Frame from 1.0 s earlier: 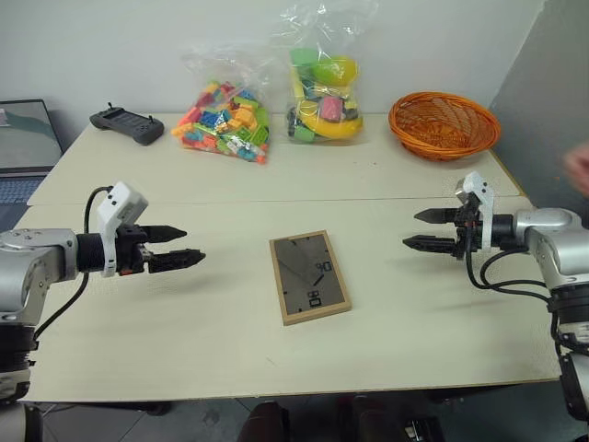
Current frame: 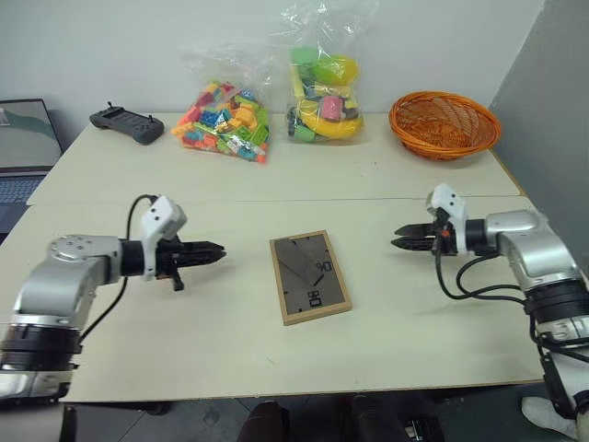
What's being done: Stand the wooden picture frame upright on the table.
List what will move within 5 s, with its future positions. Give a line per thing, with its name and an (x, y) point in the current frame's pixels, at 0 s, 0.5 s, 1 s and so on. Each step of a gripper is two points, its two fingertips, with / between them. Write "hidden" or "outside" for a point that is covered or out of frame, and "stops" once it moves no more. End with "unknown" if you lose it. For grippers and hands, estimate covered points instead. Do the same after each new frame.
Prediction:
wooden picture frame: (310, 277) (310, 277) (307, 276) (307, 276) (302, 276) (297, 261) (307, 227) (318, 194) (317, 190) (309, 215) (313, 236)
left gripper: (224, 248)/(226, 254) (273, 269)/(274, 272) (268, 262)/(269, 264) (265, 285)/(262, 292) (283, 291)/(274, 302) (291, 279)/(283, 289) (298, 252)/(292, 260) (307, 226)/(303, 234) (307, 222)/(303, 230) (297, 240)/(292, 248) (299, 259)/(295, 267)
right gripper: (394, 232)/(390, 242) (349, 272)/(348, 274) (345, 271)/(345, 274) (346, 267)/(346, 270) (333, 270)/(333, 273) (327, 252)/(326, 256) (334, 209)/(330, 215) (329, 171)/(321, 187) (318, 176)/(300, 203) (369, 175)/(358, 208) (363, 187)/(361, 218)

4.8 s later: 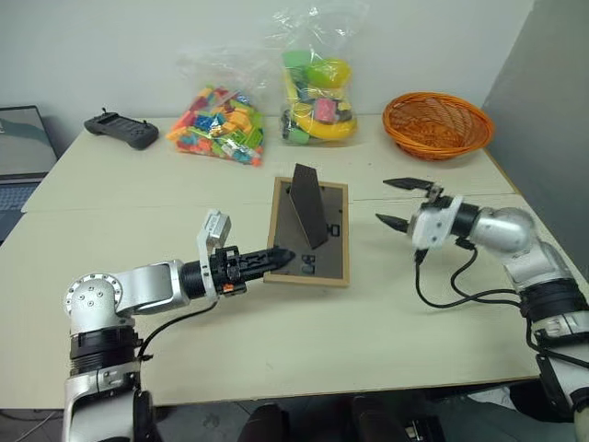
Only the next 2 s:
wooden picture frame: (308, 231) (320, 243) (318, 242) (320, 213) (313, 215)
left gripper: (295, 254)/(291, 262) (306, 267)/(300, 275) (306, 264)/(300, 273) (253, 233)/(274, 243) (240, 238)/(272, 254)
right gripper: (383, 181)/(375, 215) (334, 196)/(339, 224) (329, 213)/(335, 224) (325, 225)/(335, 220) (316, 241)/(325, 233)

